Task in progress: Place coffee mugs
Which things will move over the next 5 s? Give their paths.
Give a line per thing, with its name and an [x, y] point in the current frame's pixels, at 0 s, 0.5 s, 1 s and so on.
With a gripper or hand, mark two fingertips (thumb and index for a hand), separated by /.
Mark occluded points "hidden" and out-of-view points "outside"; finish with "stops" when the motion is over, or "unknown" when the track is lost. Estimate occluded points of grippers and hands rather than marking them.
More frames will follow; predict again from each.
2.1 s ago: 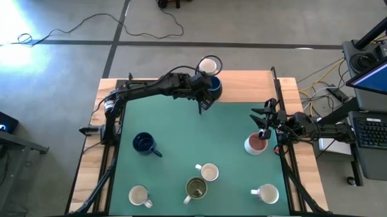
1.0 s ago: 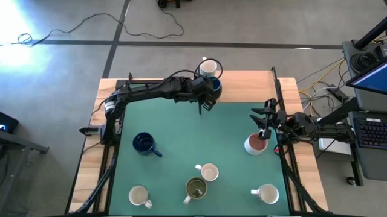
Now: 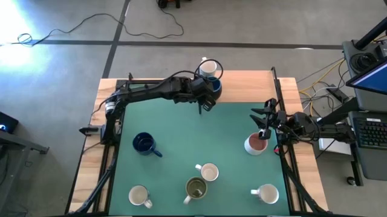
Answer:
robot's left gripper: [200, 91]/[203, 94] [197, 89]/[201, 92] [204, 90]/[207, 94] [185, 110]/[189, 116] [159, 131]/[164, 138] [179, 131]/[182, 138] [194, 132]/[194, 139] [194, 129]/[193, 135] [192, 127]/[192, 134] [190, 126]/[190, 133] [189, 129]/[188, 135]
robot's right gripper: [250, 115]/[251, 110] [250, 115]/[251, 110] [250, 115]/[251, 110] [250, 115]/[251, 110] [250, 115]/[251, 110] [250, 115]/[251, 110] [250, 115]/[251, 110] [250, 116]/[250, 111] [249, 111]/[251, 110] [254, 130]/[258, 130] [254, 136]/[257, 135]

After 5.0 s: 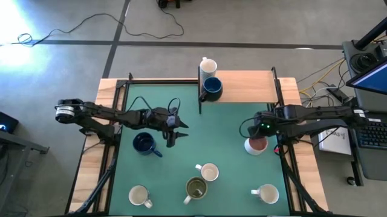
white mug with pink interior: [256, 143] [256, 143] [256, 143] [251, 140] [246, 137] [241, 139] [240, 139] [241, 139] [242, 141] [245, 137] [245, 121]
robot's right gripper: [254, 136]/[257, 135] [255, 133]/[257, 131] [253, 135]/[255, 132] [250, 134]/[250, 134] [240, 130]/[240, 130] [234, 131]/[233, 128] [239, 131]/[241, 127] [243, 136]/[247, 132] [246, 137]/[248, 134] [247, 136]/[247, 136] [249, 123]/[249, 123]

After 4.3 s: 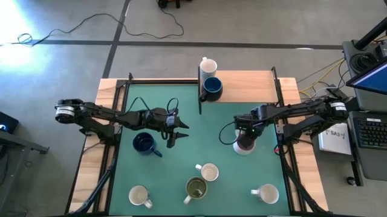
white mug with pink interior: [244, 143] [245, 128] [246, 112] [250, 99] [254, 91] [255, 86] [255, 83] [255, 83] [255, 83] [257, 82] [260, 80]
robot's right gripper: [248, 137]/[248, 137] [249, 130]/[249, 130] [251, 109]/[251, 109] [259, 91]/[259, 91] [261, 84]/[261, 84] [263, 79]/[263, 78] [263, 76]/[263, 76] [261, 73]/[265, 71] [248, 80]/[251, 78] [248, 81]/[251, 79] [249, 85]/[251, 84]

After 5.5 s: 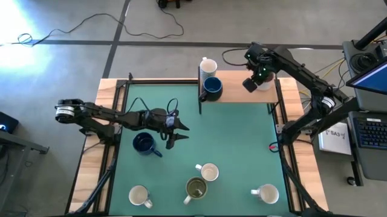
human hand: outside outside outside outside outside [42, 187]/[48, 194] [58, 121]/[63, 128] outside outside outside outside
robot's left gripper: [189, 131]/[189, 137] [189, 130]/[189, 137] [189, 130]/[189, 137] [189, 130]/[189, 136] [189, 130]/[188, 136] [189, 130]/[189, 136] [190, 131]/[189, 137] [190, 136]/[189, 142] [190, 144]/[189, 150] stops
robot's right gripper: [255, 81]/[255, 80] [256, 76]/[256, 76] [257, 74]/[257, 73] [256, 73]/[256, 72] [257, 74]/[259, 73] [259, 76]/[261, 75] [257, 101]/[259, 99] [257, 140]/[259, 138] [263, 176]/[264, 173] [269, 187]/[268, 184] [265, 191]/[264, 188]

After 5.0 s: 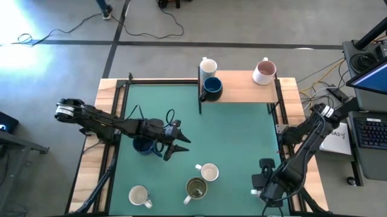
white mug with red pattern: [267, 193] [266, 193] [257, 175] [247, 158] [254, 142] [259, 140] [261, 144] [263, 145] stops
robot's right gripper: [265, 191]/[264, 188] [264, 191]/[263, 189] [261, 186]/[261, 186] [254, 158]/[254, 158] [259, 144]/[259, 144] [264, 141]/[264, 141] [266, 149]/[270, 147] [264, 142]/[267, 139] [264, 141]/[266, 137] [264, 143]/[266, 139] [262, 143]/[263, 140]

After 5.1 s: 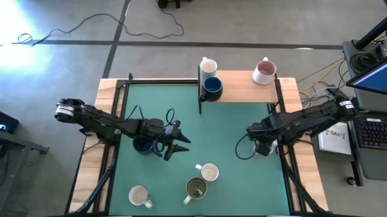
white mug with red pattern: [264, 146] [258, 144] [257, 124] [259, 110] [260, 95] [261, 93] [268, 90] stops
robot's right gripper: [262, 143]/[262, 141] [260, 139]/[260, 139] [262, 121]/[262, 121] [263, 101]/[263, 101] [263, 90]/[263, 90] [267, 86]/[267, 86] [273, 83]/[273, 83] [275, 83]/[275, 83] stops

